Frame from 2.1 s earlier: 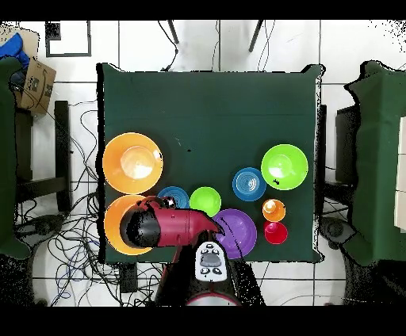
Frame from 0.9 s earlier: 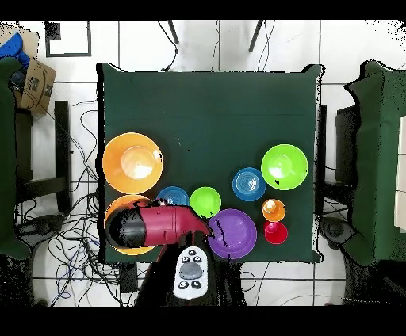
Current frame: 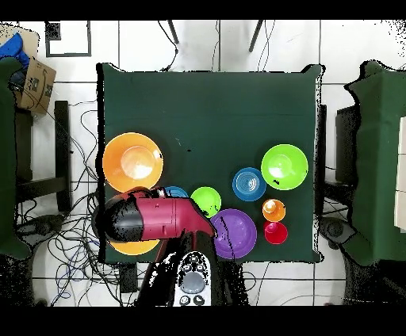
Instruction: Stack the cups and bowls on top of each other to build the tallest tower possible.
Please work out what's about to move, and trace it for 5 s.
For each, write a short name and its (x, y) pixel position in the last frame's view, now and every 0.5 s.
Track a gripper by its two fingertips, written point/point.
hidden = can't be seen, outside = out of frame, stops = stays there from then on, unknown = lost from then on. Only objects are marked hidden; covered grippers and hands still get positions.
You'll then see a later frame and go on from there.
gripper: (148, 193)/(161, 190) (150, 182)/(163, 181) (145, 183)/(159, 184) (153, 177)/(166, 180) (165, 167)/(179, 171) (193, 157)/(207, 162) (219, 161)/(232, 166) (218, 164)/(232, 167) (207, 172)/(221, 174) (196, 173)/(208, 173) (193, 168)/(206, 168)

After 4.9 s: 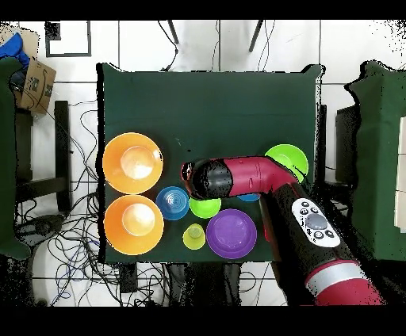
gripper: (193, 168)/(206, 169) (196, 165)/(209, 166) (202, 162)/(215, 162) (219, 161)/(232, 162) (225, 164)/(237, 165) (224, 167)/(236, 167) (220, 168)/(231, 168) (222, 170)/(233, 169) (228, 172)/(240, 171) (230, 172)/(242, 171) (228, 168)/(239, 166)

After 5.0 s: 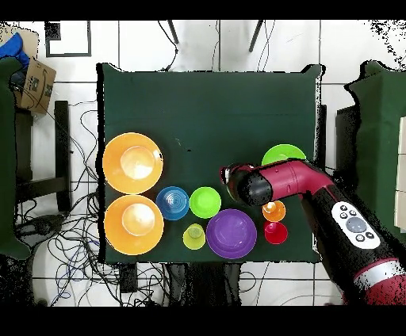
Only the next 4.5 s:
blue ribbed bowl: hidden (249, 184) (251, 186) (256, 197) (264, 209) (267, 213) stops
small orange cup: (274, 210) (274, 210) (275, 210) (278, 213) hidden (292, 219) stops
small red cup: (276, 233) (276, 233) (276, 233) (277, 236) (280, 239) (283, 240) hidden hidden hidden hidden
gripper: (228, 168)/(239, 166) (226, 168)/(238, 166) (226, 172)/(237, 170) (231, 184)/(242, 182) (238, 195)/(249, 194) (236, 202)/(248, 201) (229, 207)/(240, 206) (223, 208)/(234, 207) (225, 203)/(237, 202) (227, 200)/(239, 200)

